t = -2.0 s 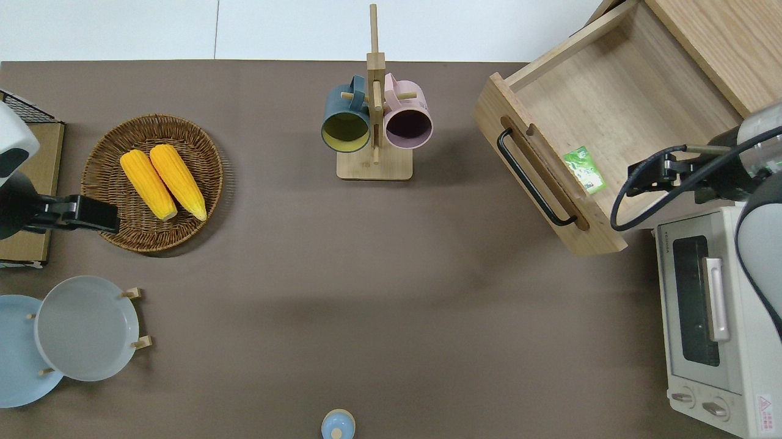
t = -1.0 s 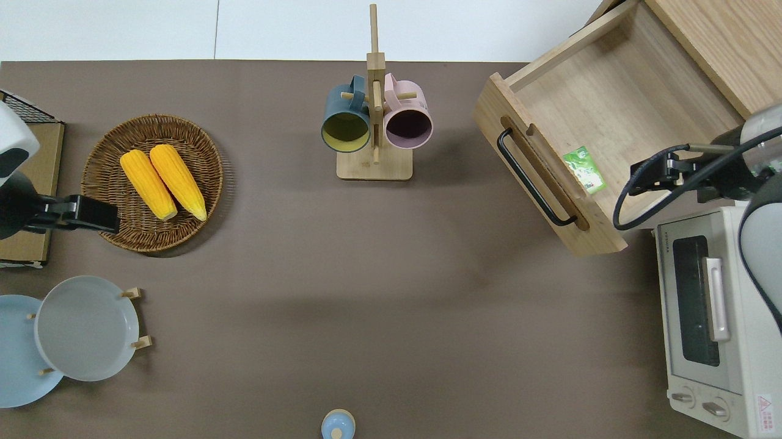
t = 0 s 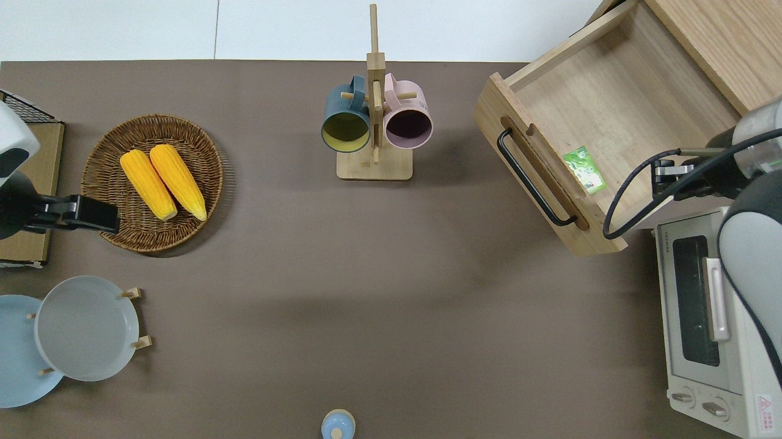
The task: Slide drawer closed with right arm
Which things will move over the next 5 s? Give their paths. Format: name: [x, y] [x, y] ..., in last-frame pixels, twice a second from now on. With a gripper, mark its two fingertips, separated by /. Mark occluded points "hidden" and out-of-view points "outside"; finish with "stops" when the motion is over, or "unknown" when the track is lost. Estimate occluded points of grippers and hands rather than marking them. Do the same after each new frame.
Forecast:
wooden drawer with black handle: [610, 129] [610, 129] [610, 129] [610, 129] [610, 129] [610, 129] [610, 129] [610, 129] [614, 127] [628, 118] [643, 108]
right gripper: [654, 172]/[655, 184] [666, 173]/[668, 185] [678, 174]/[681, 185] [617, 180]/[621, 189] [563, 185]/[568, 194] [520, 187]/[526, 196] [525, 181]/[531, 190] [531, 175]/[537, 184] [540, 168]/[546, 177] [556, 158]/[562, 167] [573, 148]/[579, 157]

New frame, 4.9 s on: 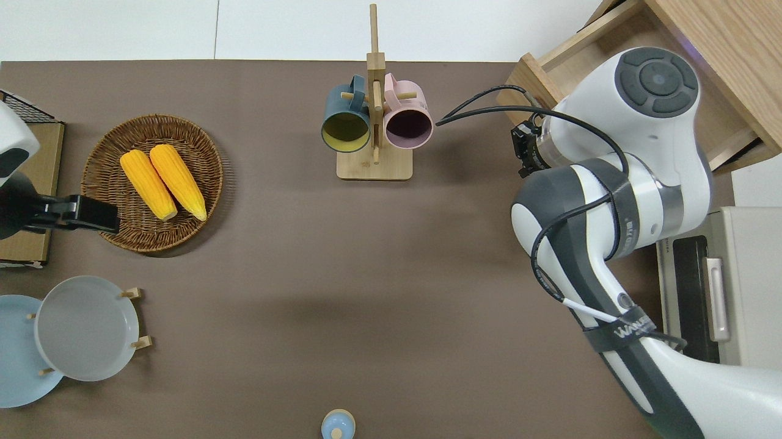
wooden drawer with black handle: [640, 110] [659, 98] [677, 86] [698, 72] [722, 55] stops
right gripper: [571, 150]/[577, 159] [591, 137]/[597, 146] [611, 124]/[618, 133] [635, 109]/[641, 118] [663, 92]/[670, 100] [666, 90]/[672, 99] [653, 98]/[659, 107] [611, 126]/[617, 134] [605, 141]/[611, 149] [644, 162]/[648, 171] [666, 178]/[668, 188]

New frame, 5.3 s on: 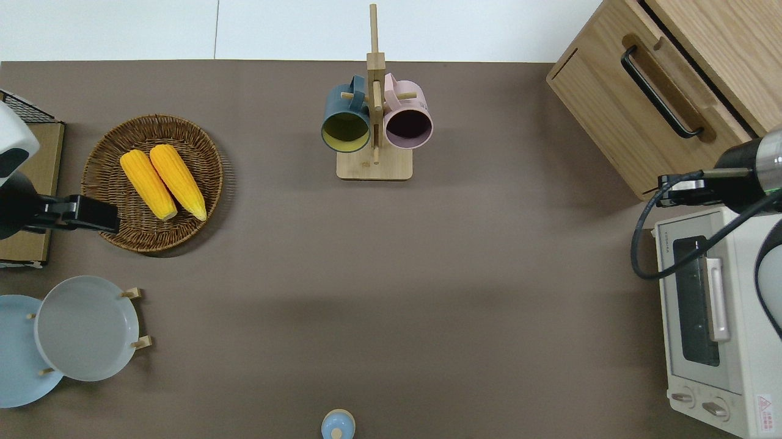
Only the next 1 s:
right gripper: [670, 184]/[671, 195] [650, 186]/[650, 199] [629, 182]/[629, 195]

